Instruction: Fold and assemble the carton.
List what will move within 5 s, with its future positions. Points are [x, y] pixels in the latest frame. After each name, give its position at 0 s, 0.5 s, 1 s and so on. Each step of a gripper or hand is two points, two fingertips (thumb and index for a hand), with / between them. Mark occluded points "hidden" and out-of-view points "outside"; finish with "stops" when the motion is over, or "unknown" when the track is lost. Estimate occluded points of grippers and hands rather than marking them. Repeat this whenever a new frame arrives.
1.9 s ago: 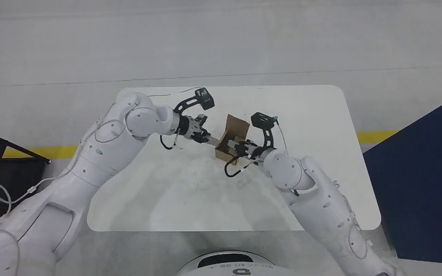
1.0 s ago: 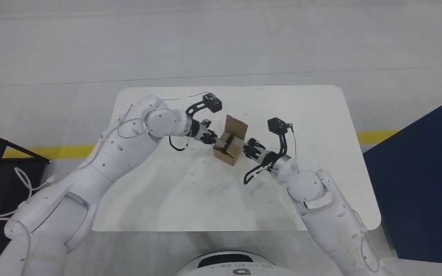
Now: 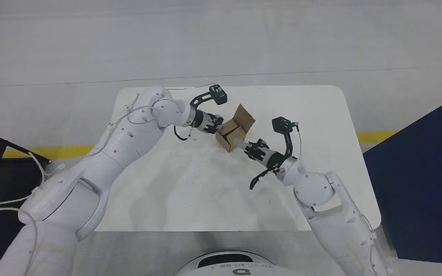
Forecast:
small brown cardboard carton: [233, 132] [233, 131] [232, 132] [220, 139] [218, 140] [216, 140] stops
robot's left gripper: [221, 125]/[227, 133] [200, 110]/[214, 137] [194, 116]/[208, 144] [195, 113]/[209, 140] [194, 113]/[208, 139] [182, 110]/[199, 134] [182, 107]/[199, 133] [186, 112]/[201, 138] [188, 111]/[203, 138] [189, 110]/[204, 137] [193, 110]/[207, 138]
robot's right gripper: [233, 140]/[254, 144] [266, 115]/[275, 120] [248, 113]/[253, 115] [225, 140]/[231, 140] [221, 137]/[236, 138] [220, 138]/[234, 140] [219, 138]/[233, 140] [219, 138]/[232, 140] [214, 139]/[230, 141] [213, 134]/[231, 141] [216, 133]/[230, 142]

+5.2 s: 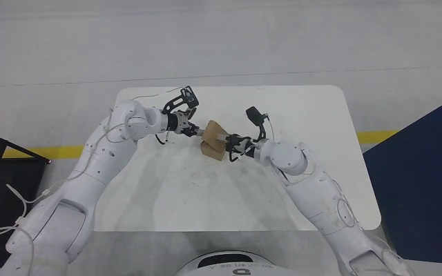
robot's left gripper: [194, 111]/[208, 138] [192, 114]/[207, 140] [188, 113]/[203, 139] [180, 104]/[196, 130] [182, 101]/[199, 128] [187, 106]/[202, 133] [192, 110]/[207, 137] [190, 114]/[205, 141] [184, 113]/[200, 138] [189, 108]/[203, 135] [187, 111]/[201, 141]

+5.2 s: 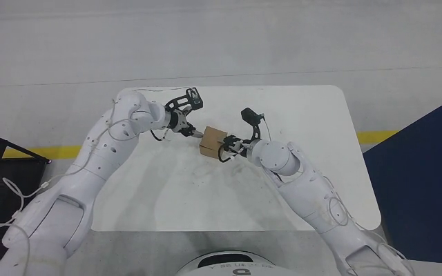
small brown cardboard carton: [213, 142] [213, 142] [213, 142] [213, 142] [213, 142] [213, 142] [213, 142] [214, 137] [217, 133] stops
robot's left gripper: [189, 111]/[203, 140] [187, 106]/[201, 136] [191, 112]/[203, 143] [190, 104]/[203, 133] [179, 106]/[192, 127] [179, 107]/[193, 127] [179, 106]/[193, 127] [178, 105]/[192, 125] [171, 103]/[189, 123] [176, 85]/[199, 109] [196, 94]/[210, 124]
robot's right gripper: [216, 137]/[225, 142] [215, 134]/[228, 141] [217, 134]/[231, 141] [221, 128]/[231, 134] [217, 131]/[218, 131] [216, 132]/[217, 132] [201, 151]/[201, 151] [207, 151]/[207, 151] [213, 145]/[213, 145] [239, 139]/[239, 139] [252, 147]/[252, 147]

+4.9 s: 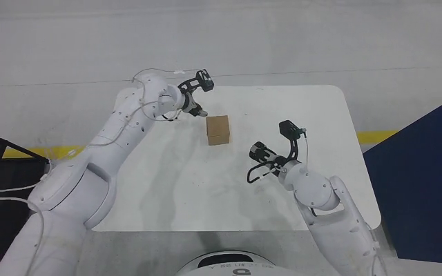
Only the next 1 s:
small brown cardboard carton: [218, 130] [222, 136] [224, 141]
robot's left gripper: [191, 90]/[207, 119] [199, 96]/[214, 124] [207, 93]/[221, 121]
robot's right gripper: [250, 146]/[250, 146] [256, 148]/[256, 148] [260, 145]/[260, 145]

